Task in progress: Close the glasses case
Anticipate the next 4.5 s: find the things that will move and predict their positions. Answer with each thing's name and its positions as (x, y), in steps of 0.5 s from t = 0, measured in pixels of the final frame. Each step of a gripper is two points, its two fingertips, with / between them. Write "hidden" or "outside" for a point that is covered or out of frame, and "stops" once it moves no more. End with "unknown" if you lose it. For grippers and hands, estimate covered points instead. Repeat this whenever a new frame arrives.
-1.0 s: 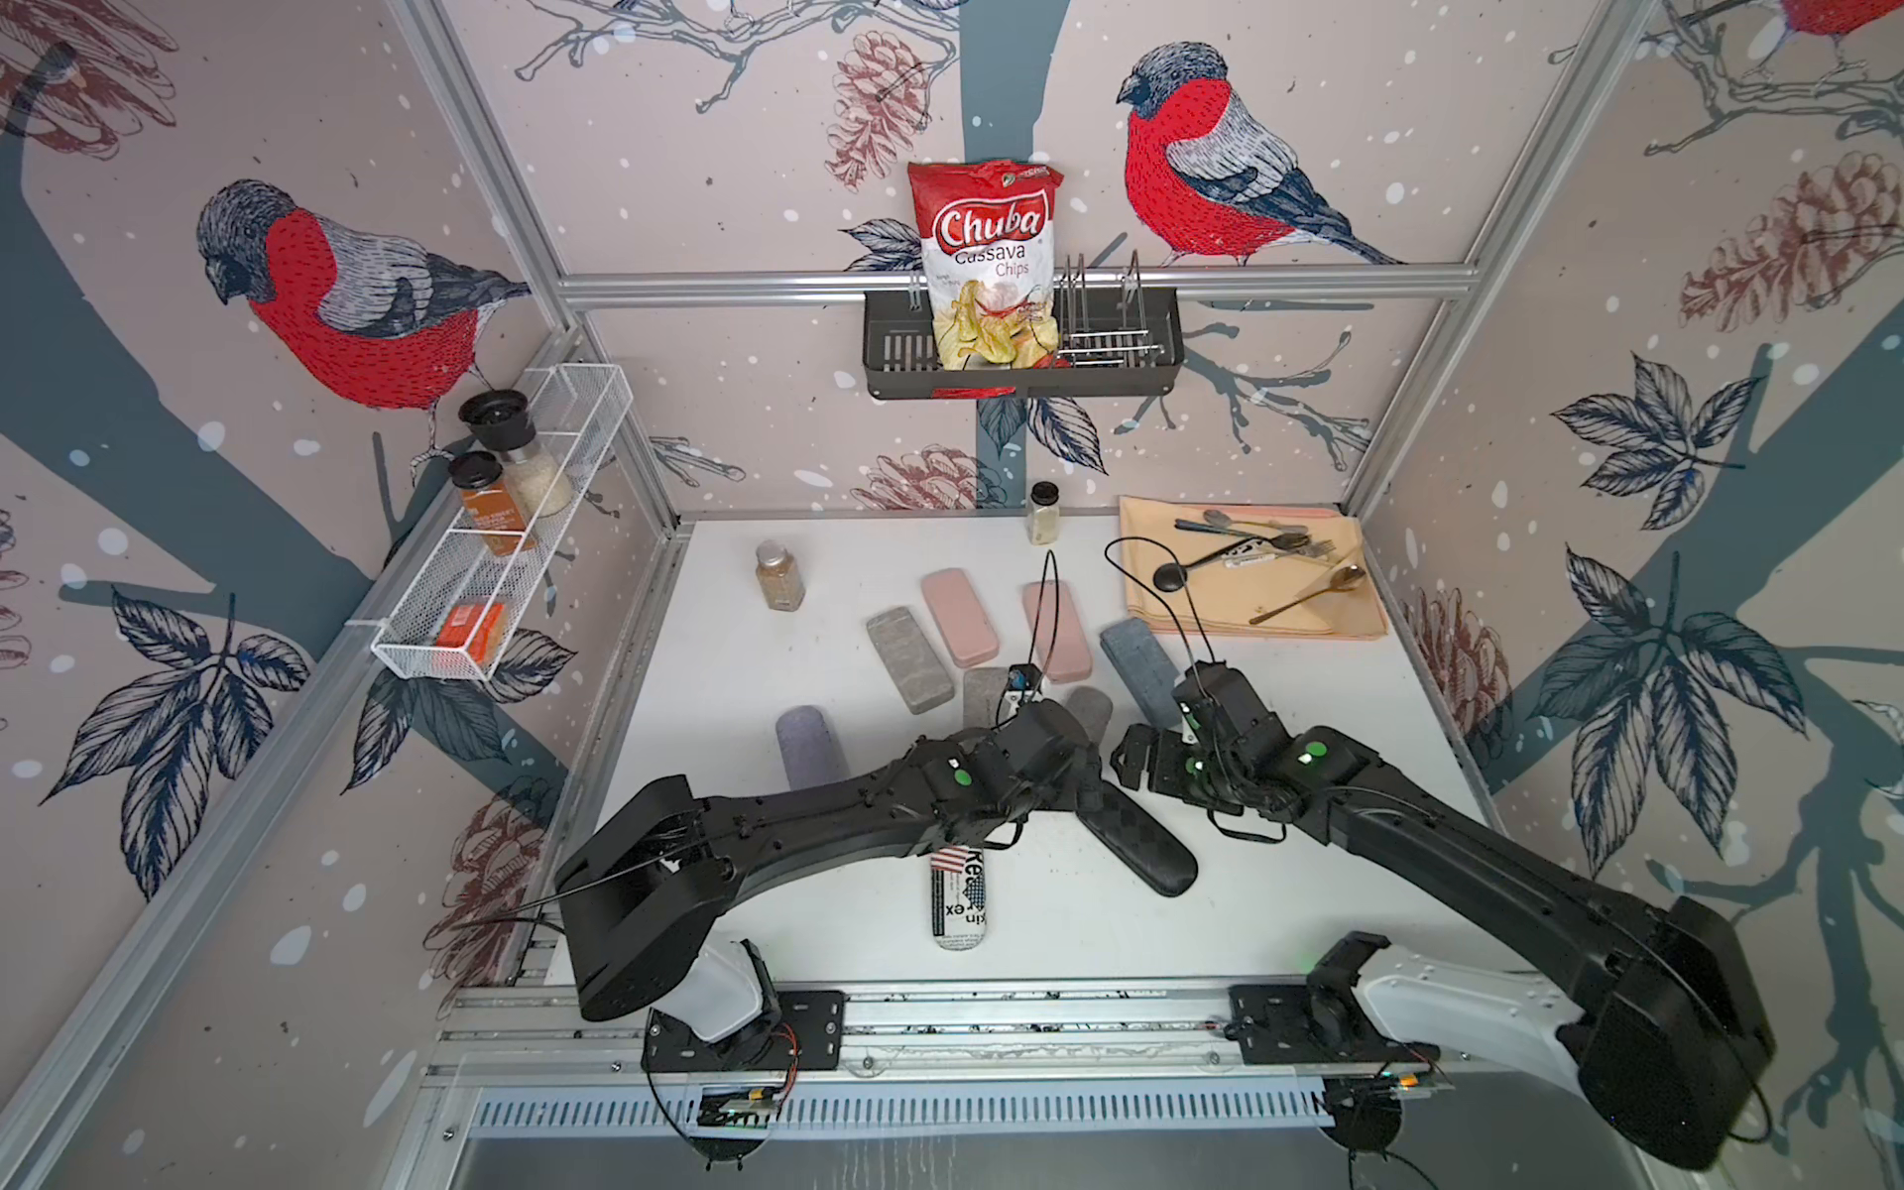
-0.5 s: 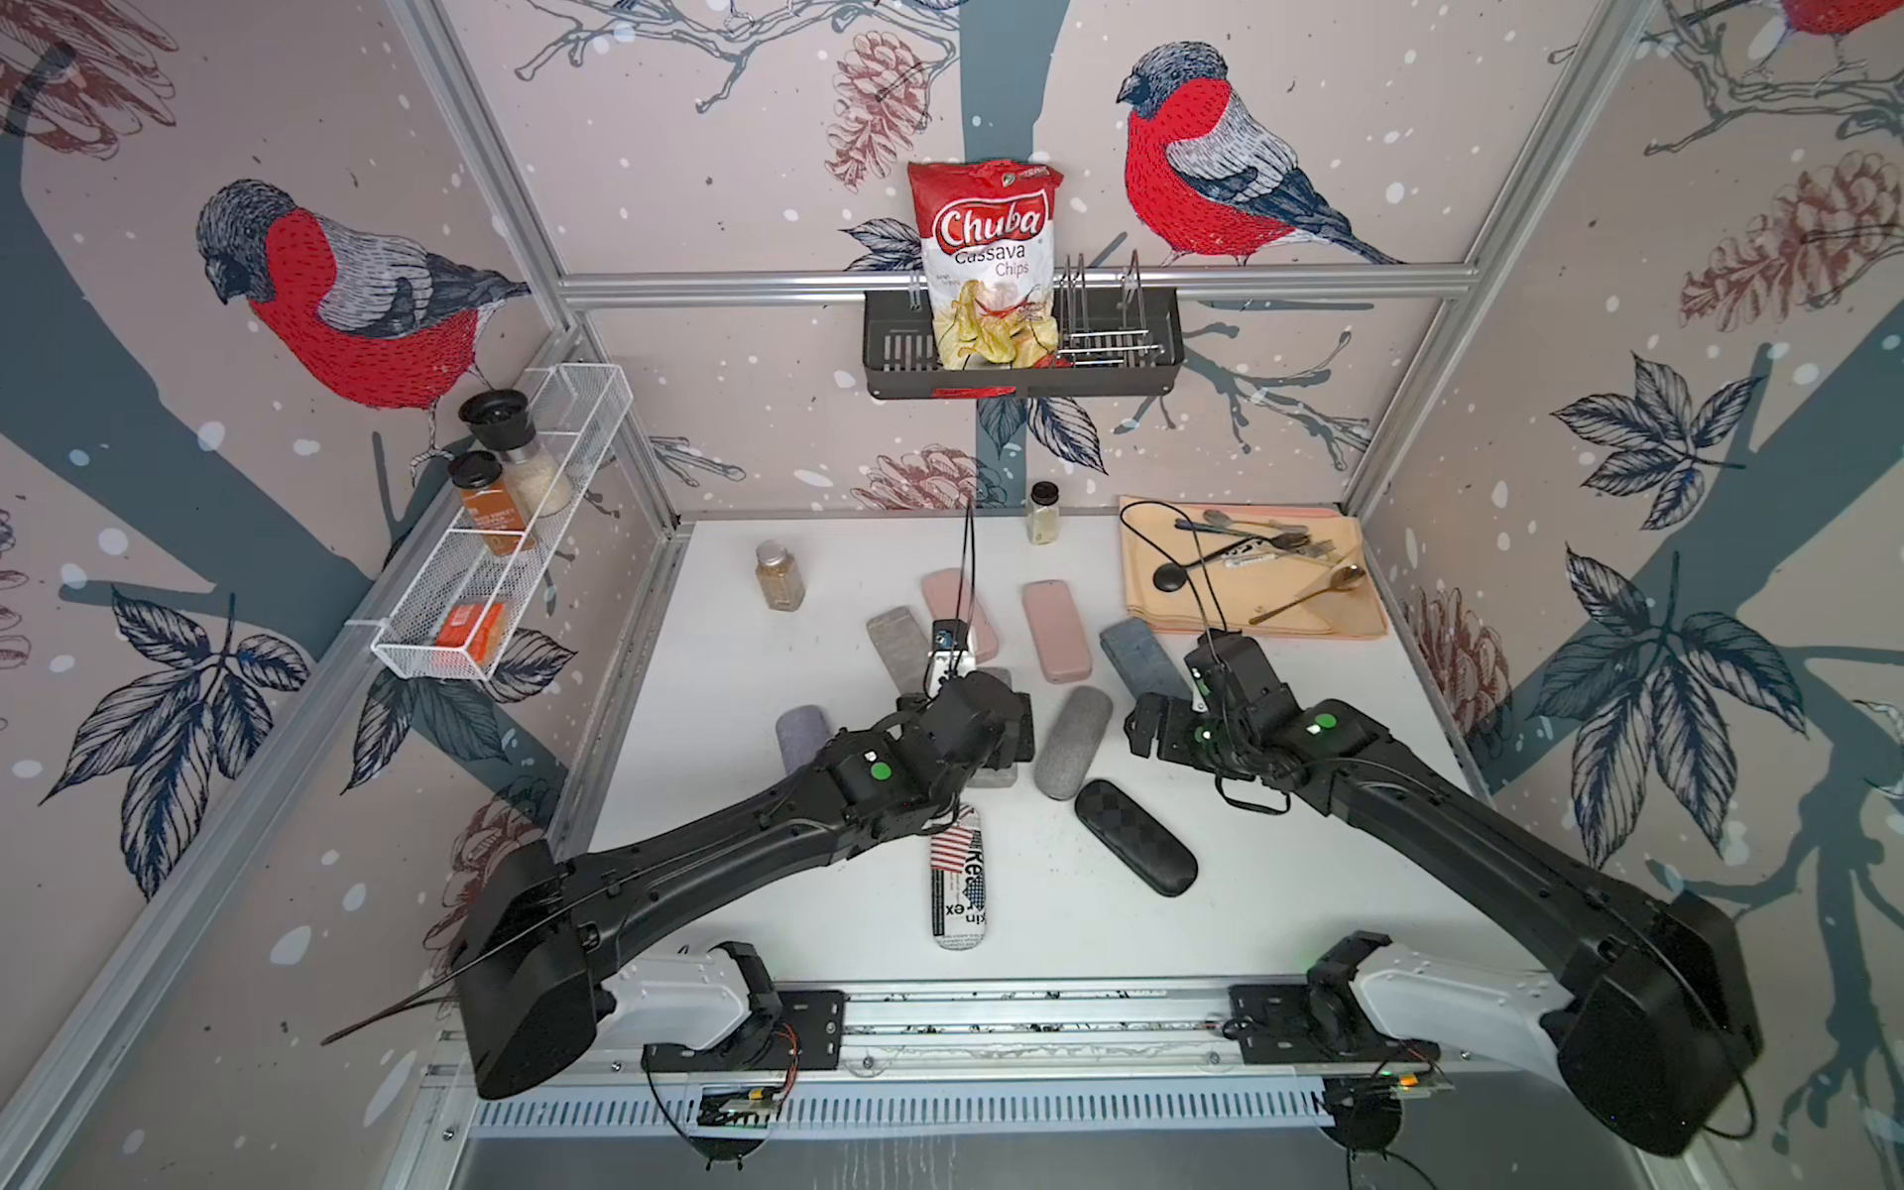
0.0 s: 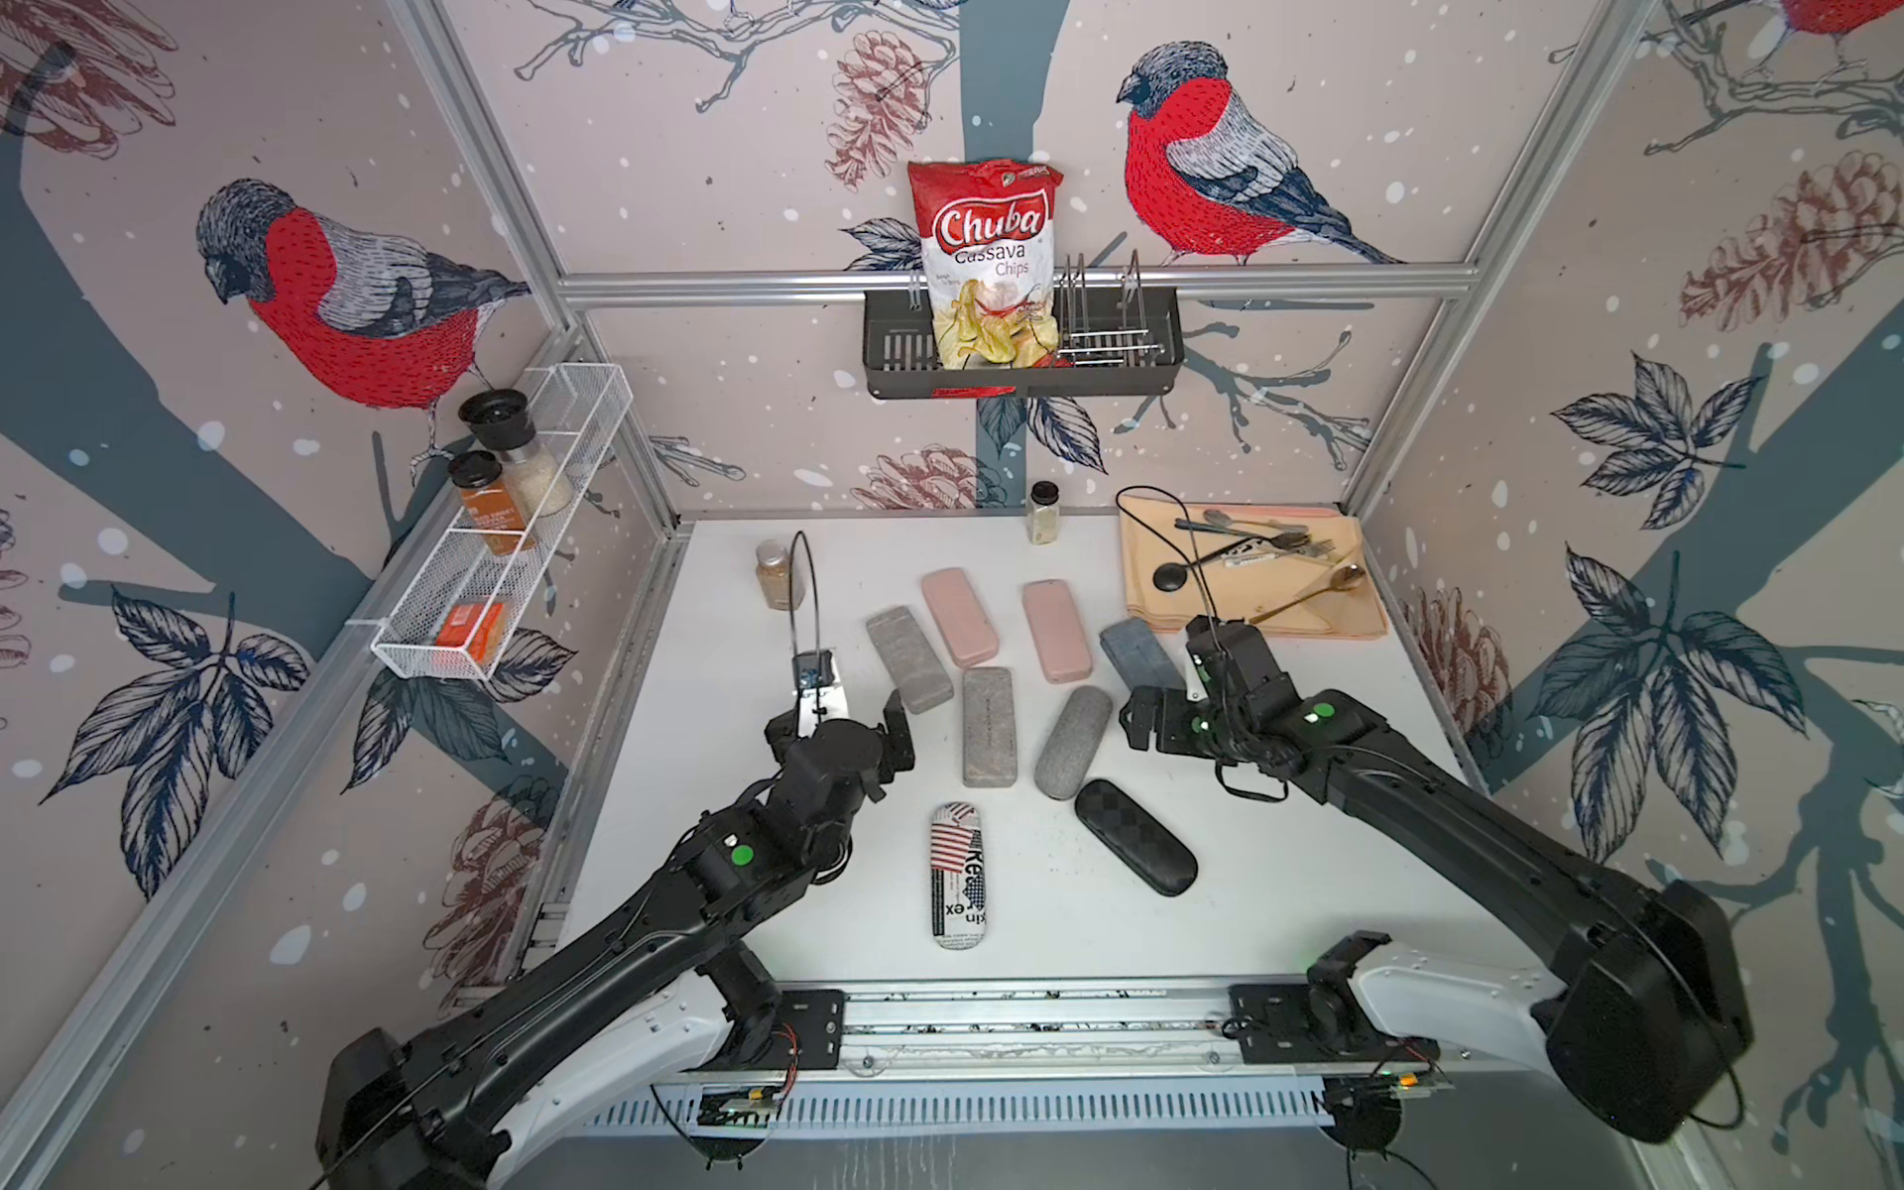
robot's left gripper: (815, 704)/(895, 696) (767, 722)/(847, 706) (743, 733)/(821, 713) (698, 744)/(775, 714) (686, 726)/(761, 698) (705, 704)/(777, 683) (707, 683)/(780, 663) stops
robot's right gripper: (1122, 718)/(1191, 726) (1074, 792)/(1143, 782) (1083, 782)/(1156, 773) (1186, 691)/(1264, 705) (1224, 674)/(1305, 687) (1297, 676)/(1379, 704) (1286, 685)/(1363, 709) (1279, 656)/(1354, 679) stops

